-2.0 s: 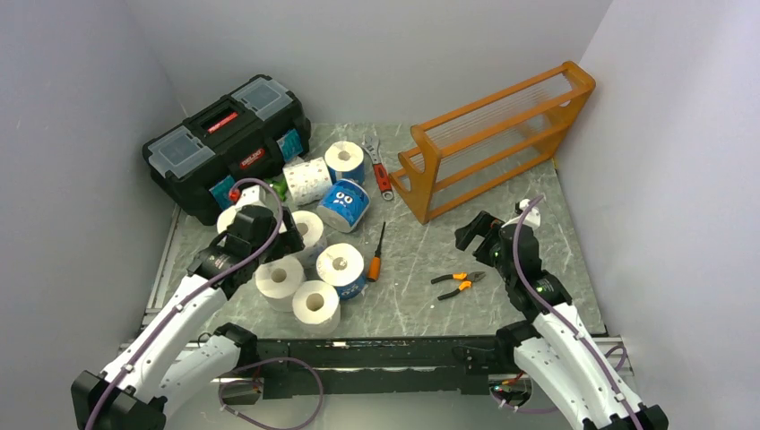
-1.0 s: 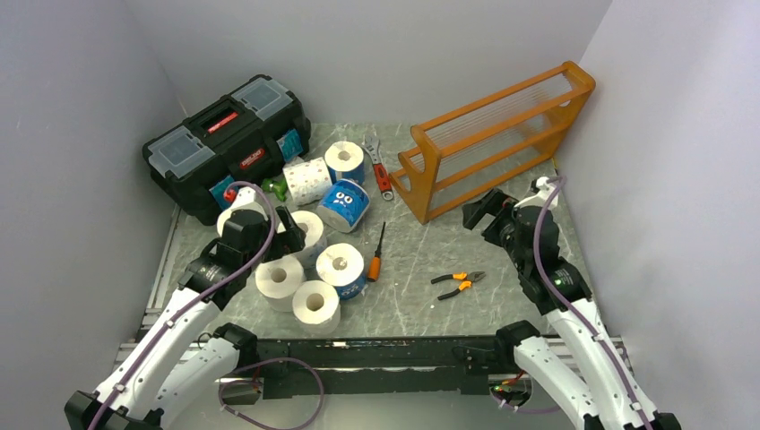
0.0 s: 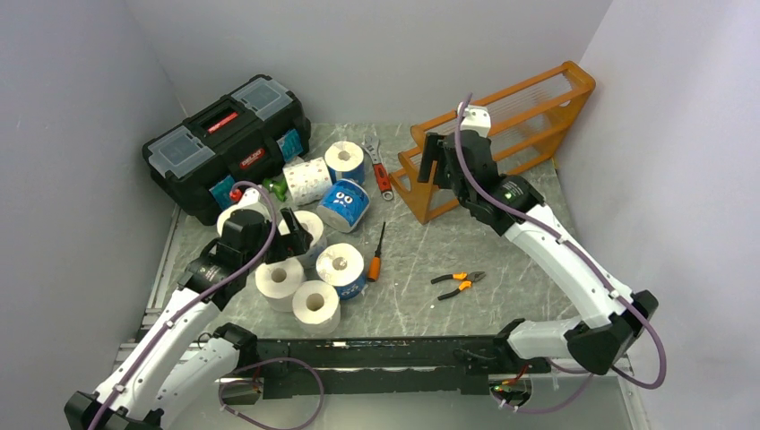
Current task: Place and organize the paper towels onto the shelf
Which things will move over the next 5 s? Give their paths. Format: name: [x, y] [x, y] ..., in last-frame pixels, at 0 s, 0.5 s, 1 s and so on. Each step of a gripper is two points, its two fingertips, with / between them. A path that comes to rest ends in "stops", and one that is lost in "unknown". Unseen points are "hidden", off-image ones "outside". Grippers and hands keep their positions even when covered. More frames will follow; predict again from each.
orange wooden tiered shelf: [492, 143] [492, 143] [492, 143] [493, 144] [496, 151] [499, 156] stops
robot's right gripper: [424, 163]/[456, 166] [422, 159]/[449, 160] [429, 160]/[443, 160] [435, 165]/[442, 165] [451, 179]/[458, 180] [472, 197]/[482, 198] [469, 185]/[510, 195] [493, 150]/[525, 174] [485, 145]/[514, 170] [476, 146]/[500, 167] [474, 148]/[500, 170]

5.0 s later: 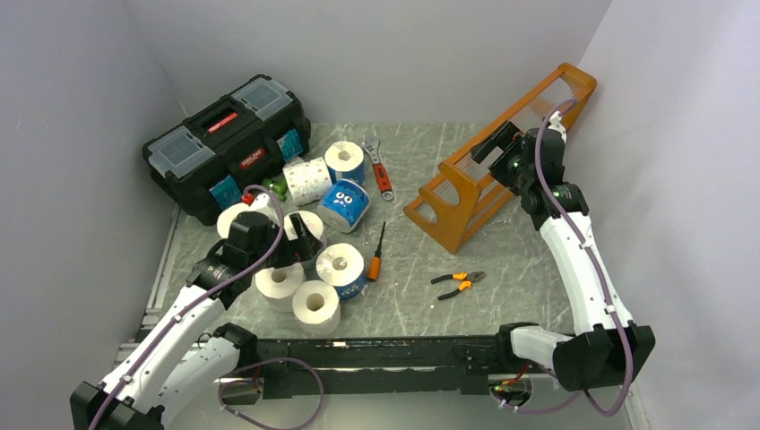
robot's left gripper: [291, 251]/[321, 244] [292, 250]/[321, 244] [292, 250]/[321, 243] [299, 241]/[327, 235] [340, 222]/[368, 220] [385, 202]/[411, 203] [421, 181]/[442, 186] [433, 186]/[449, 190] [445, 194]/[455, 196] stops
robot's right gripper: [473, 149]/[500, 171] [481, 149]/[515, 168] [423, 167]/[456, 164] [434, 176]/[466, 170] [454, 186]/[476, 183] [449, 198]/[490, 192] [454, 203]/[494, 197] [447, 209]/[485, 199] [448, 213]/[485, 203] [452, 212]/[490, 202] [455, 210]/[493, 201]

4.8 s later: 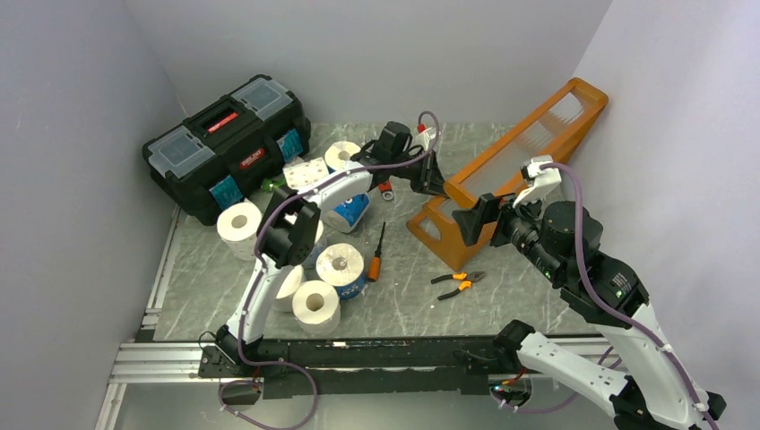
orange wooden tiered shelf: [506, 173] [489, 168] [475, 161] [465, 160] [454, 160] stops
robot's left gripper: [452, 196]/[452, 196] [437, 194]/[438, 194] [427, 184]/[428, 184] [431, 189]/[431, 189] [422, 196]/[422, 196] [432, 203]/[433, 202] [420, 204]/[429, 194] [404, 168]/[420, 160] [405, 173]/[421, 169] [415, 177]/[425, 174] [429, 175]/[431, 174]
robot's right gripper: [453, 210]/[492, 201] [459, 210]/[498, 202] [464, 206]/[504, 202] [472, 204]/[511, 203] [478, 206]/[516, 207] [481, 210]/[519, 213] [483, 211]/[520, 215] [482, 213]/[519, 214] [473, 213]/[511, 213] stops

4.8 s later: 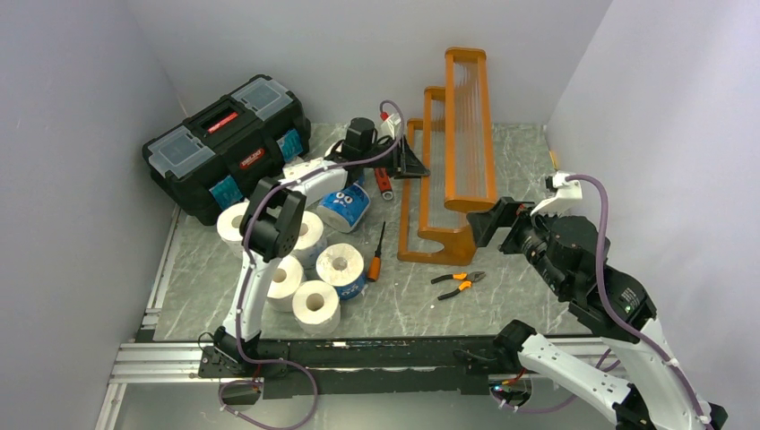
orange wooden tiered shelf: [451, 164] [453, 167] [455, 170] [456, 172] [458, 170] [462, 170] [469, 171] [475, 173] stops
robot's left gripper: [425, 176]/[430, 174] [430, 176]/[431, 175] [434, 186]/[435, 185] [432, 181]/[433, 180] [434, 179]/[435, 177] [434, 182]/[435, 181] [443, 187]/[445, 186] [458, 194]/[460, 192] [434, 190]/[450, 183] [429, 166]/[445, 160] [429, 154]/[445, 147]
robot's right gripper: [469, 212]/[506, 213] [472, 212]/[510, 214] [473, 213]/[510, 216] [486, 212]/[524, 220] [480, 217]/[518, 228] [475, 225]/[512, 237] [489, 228]/[527, 245] [499, 222]/[537, 239] [486, 220]/[526, 229] stops

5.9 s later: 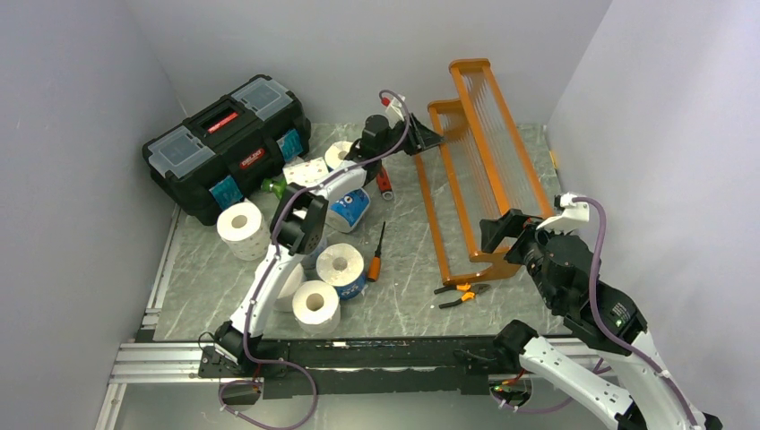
robot's left gripper: [441, 142]/[446, 139] [440, 143]/[440, 143] [419, 148]/[420, 147] [420, 151]/[420, 150] [422, 154]/[422, 154] [421, 154]/[422, 154] [419, 154]/[420, 154] [422, 157]/[422, 157] [424, 157]/[424, 156] stops
robot's right gripper: [482, 219]/[520, 226] [482, 218]/[520, 225] [481, 215]/[519, 226] [484, 219]/[521, 235] [498, 211]/[532, 231] [478, 213]/[511, 228] [466, 217]/[493, 232] [490, 209]/[515, 231] [502, 199]/[530, 224] [504, 193]/[525, 218] [503, 179]/[516, 206]

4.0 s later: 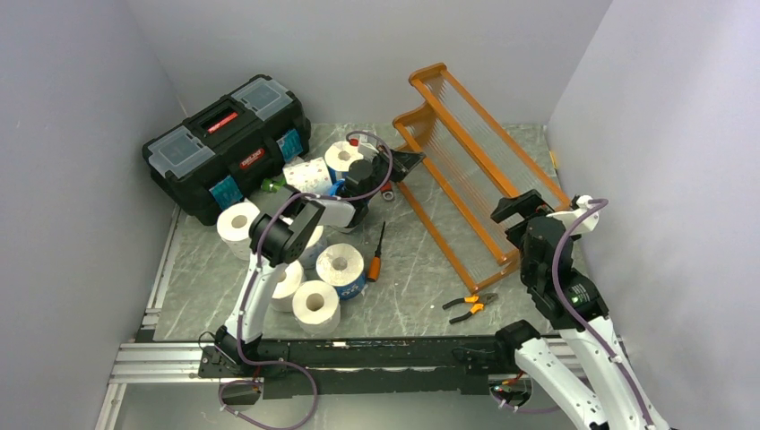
orange wooden tiered shelf: [480, 175] [485, 175] [489, 176] stops
robot's left gripper: [424, 157]/[424, 156] [425, 155]/[426, 155] [432, 156]/[432, 156] [438, 167]/[441, 164] [421, 190]/[435, 181] [392, 166]/[411, 161] [350, 175]/[372, 171] [328, 194]/[351, 187] [298, 209]/[321, 200] [297, 218]/[320, 207] [304, 221]/[326, 210]
robot's right gripper: [503, 198]/[531, 223] [504, 191]/[524, 217] [502, 177]/[517, 203] [498, 167]/[519, 191] [486, 173]/[510, 191] [474, 195]/[495, 210] [464, 204]/[482, 220] [425, 215]/[445, 228] [438, 206]/[446, 230] [469, 204]/[464, 226] [490, 215]/[485, 236]

